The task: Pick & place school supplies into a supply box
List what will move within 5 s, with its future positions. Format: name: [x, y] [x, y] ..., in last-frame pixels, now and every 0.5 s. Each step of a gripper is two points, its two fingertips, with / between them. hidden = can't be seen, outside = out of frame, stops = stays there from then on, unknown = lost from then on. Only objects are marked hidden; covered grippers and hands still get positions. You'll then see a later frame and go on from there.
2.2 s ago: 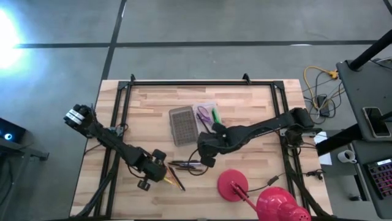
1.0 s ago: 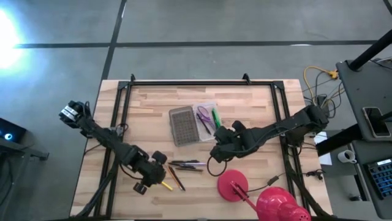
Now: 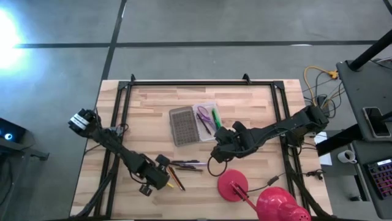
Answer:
yellow pen: [164, 182] hidden hidden [209, 128] [213, 124] [214, 124] [214, 124] [214, 124] [214, 124] hidden hidden
purple pen: [194, 164] [194, 164] [194, 164] [194, 164] [194, 164] [194, 164] [194, 164] [193, 164] [193, 163] [196, 157] [198, 150]
slim black pen: [186, 161] [186, 161] [186, 161] [186, 161] [186, 161] [186, 161] [185, 161] [185, 161] [185, 161] [186, 157] [187, 153]
robot's left gripper: [160, 179]/[160, 179] [152, 163]/[151, 163] [187, 126]/[186, 127] [208, 120]/[207, 120] [204, 115]/[200, 119] [177, 139]/[177, 144] [169, 147]/[169, 151] stops
robot's right gripper: [219, 140]/[222, 137] [226, 125]/[228, 123] [227, 124]/[229, 122] [229, 129]/[231, 127] [230, 132]/[232, 130] [212, 157]/[212, 154] [206, 169]/[206, 165] [201, 166]/[201, 160] [201, 166]/[202, 163] [204, 161]/[204, 161] [207, 128]/[207, 128]

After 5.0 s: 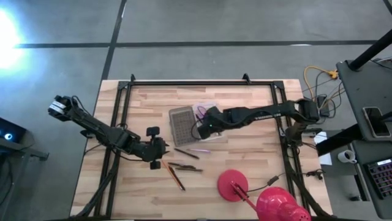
purple pen: [198, 150] [198, 150] [198, 150] [198, 150] hidden hidden hidden [211, 125] stops
robot's left gripper: [169, 146]/[169, 150] [169, 146]/[169, 150] [169, 146]/[169, 150] [168, 146]/[168, 150] [168, 146]/[168, 150] [168, 146]/[168, 150] [169, 146]/[169, 150] [169, 153]/[168, 157] [180, 156]/[178, 161] [187, 154]/[185, 159] [186, 156]/[186, 157]
robot's right gripper: [207, 128]/[207, 128] [205, 151]/[206, 148] [200, 155]/[202, 149] [202, 158]/[204, 153] [207, 156]/[207, 156] [214, 138]/[214, 138] [212, 127]/[214, 127] [202, 137]/[205, 130] [214, 144]/[220, 135] [215, 147]/[222, 138] [219, 148]/[226, 140]

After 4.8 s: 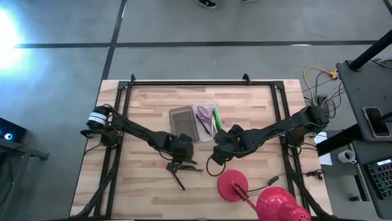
slim black pen: [185, 158] hidden hidden [207, 125] stops
orange pencil: [172, 175] [172, 175] [172, 175] [172, 175] [172, 175] [172, 175] [172, 175] [172, 175] [175, 166] [182, 154] [184, 151]
black pen: [177, 179] [177, 179] [177, 179] [177, 179] [177, 179] [177, 179] [177, 179] [180, 172] stops
robot's left gripper: [186, 157]/[185, 158] [195, 147]/[195, 148] [208, 117]/[207, 117] [209, 119]/[208, 122] [190, 136]/[188, 141] [165, 163]/[161, 168] [164, 162]/[161, 167] [163, 167]/[162, 167] [161, 164]/[161, 164] [180, 131]/[180, 131] [178, 143]/[178, 143]
robot's right gripper: [217, 148]/[223, 139] [227, 140]/[234, 134] [228, 140]/[235, 134] [228, 142]/[235, 136] [227, 142]/[234, 136] [216, 145]/[221, 138] [212, 150]/[217, 143] [212, 150]/[218, 143] [214, 149]/[219, 143] [217, 146]/[222, 141] [217, 154]/[222, 149]

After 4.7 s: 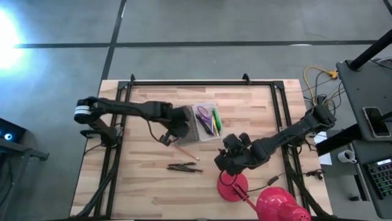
orange pencil: [184, 151] [184, 151] [183, 151] [183, 151] [184, 150] [183, 157] [189, 148] [197, 136] [204, 123] [206, 120] [207, 120]
black pen: [181, 169] [181, 169] [181, 169] [181, 169] [181, 169] [181, 169] [180, 172] [180, 174] [179, 177] stops
robot's left gripper: [182, 133]/[182, 133] [172, 148]/[172, 148] [163, 153]/[163, 156] [163, 152]/[163, 156] [163, 152]/[163, 156] [163, 152]/[163, 156] [164, 145]/[164, 149] [160, 129]/[161, 134] [159, 130]/[160, 134] [158, 130]/[159, 135] [159, 138]/[160, 143]
robot's right gripper: [219, 149]/[224, 144] [206, 157]/[210, 152] [196, 165]/[199, 156] [188, 160]/[192, 153] [194, 157]/[195, 156] [194, 162]/[194, 162] [185, 154]/[185, 154] [208, 137]/[209, 137] [210, 129]/[210, 129] [215, 127]/[216, 127] [206, 129]/[211, 125]

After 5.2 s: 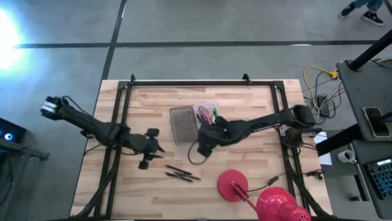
black pen with grip: [179, 170] [179, 170] [179, 170] [187, 151] [195, 136] [203, 127] [209, 122] stops
dark grey pen: [187, 176] [187, 176] [187, 176] [187, 176] [187, 176] [187, 176] [187, 176] [187, 176] [187, 176] [187, 173] [187, 168]
robot's left gripper: [165, 152]/[164, 156] [170, 164]/[168, 168] [170, 167]/[169, 168] [174, 158]/[174, 158] [191, 121]/[191, 121] [209, 111]/[207, 112] [194, 120]/[192, 123] [167, 146]/[167, 148] [159, 155]/[159, 157] stops
robot's right gripper: [203, 138]/[207, 132] [208, 147]/[213, 141] [209, 149]/[214, 142] [220, 145]/[225, 140] [220, 143]/[225, 139] [221, 145]/[226, 141] [217, 149]/[221, 143] [199, 166]/[200, 159] [193, 179]/[195, 171] [196, 182]/[198, 176] [196, 170]/[196, 170]

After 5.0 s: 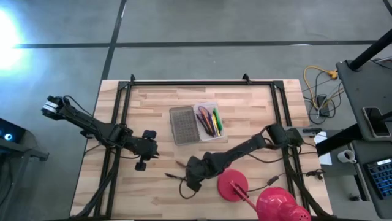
dark grey pen: [187, 168] [199, 141] [208, 119] [209, 121] [210, 123] stops
black pen: [179, 177] [179, 177] [179, 178] [179, 179] [179, 180] [180, 178] [189, 153] [204, 120] [208, 121] [207, 123] [207, 124]
robot's left gripper: [159, 156]/[159, 157] [159, 155]/[159, 156] [161, 155]/[161, 157] [163, 163]/[161, 168] [173, 172]/[171, 177] [173, 177]/[173, 177] [183, 149]/[183, 149] [203, 111]/[202, 112] [202, 114]/[202, 114] [204, 114]/[202, 117] [179, 108]/[180, 113]
robot's right gripper: [196, 170]/[196, 170] [211, 142]/[211, 142] [213, 127]/[214, 127] [209, 132]/[216, 128] [213, 148]/[219, 141] [217, 146]/[222, 139] [227, 129]/[233, 124] [223, 135]/[229, 130] [235, 129]/[241, 124] [235, 130]/[241, 125] [238, 128]/[244, 126]

